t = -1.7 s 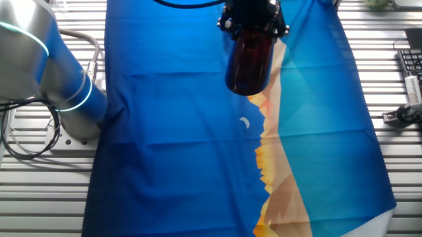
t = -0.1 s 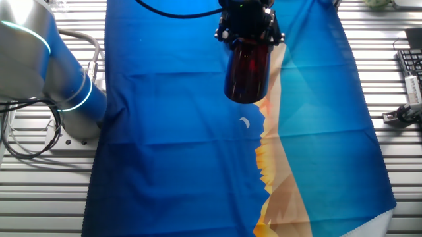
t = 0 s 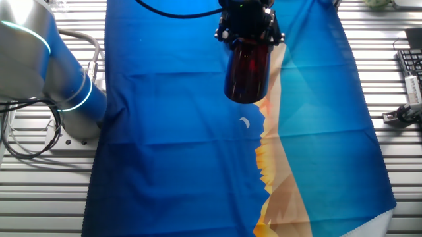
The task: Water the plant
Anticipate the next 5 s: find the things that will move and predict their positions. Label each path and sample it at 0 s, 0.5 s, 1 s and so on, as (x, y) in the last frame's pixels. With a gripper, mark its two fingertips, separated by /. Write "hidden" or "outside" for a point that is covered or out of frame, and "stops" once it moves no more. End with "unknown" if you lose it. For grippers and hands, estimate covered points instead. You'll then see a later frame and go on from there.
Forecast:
dark red translucent watering can: (249, 66) (249, 69) (249, 72) (249, 74) (250, 78) (249, 79) (248, 80) (246, 83) (246, 85) (246, 87) (245, 89)
gripper: (233, 48)/(268, 50) (234, 51)/(269, 53) (234, 54)/(269, 55) (234, 57)/(268, 58) (234, 61)/(268, 61) (234, 61)/(268, 63) (233, 62)/(267, 64) (233, 65)/(267, 67) (232, 67)/(266, 69) (232, 69)/(265, 71) (231, 71)/(264, 72)

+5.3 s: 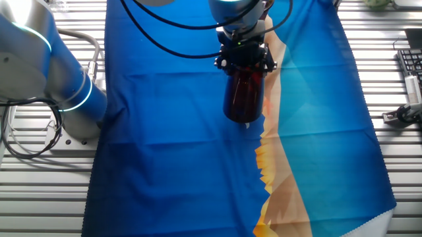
dark red translucent watering can: (245, 90) (244, 90) (244, 91) (243, 91) (243, 92) (243, 92) (243, 95) (243, 101) (243, 108) stops

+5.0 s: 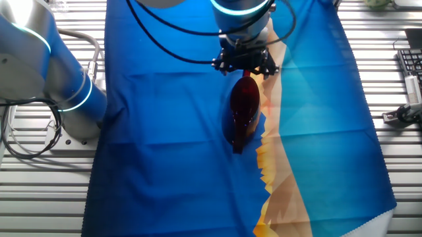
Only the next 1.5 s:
gripper: (228, 72)/(266, 75) (230, 63)/(270, 68) (230, 51)/(272, 57) (231, 50)/(273, 57)

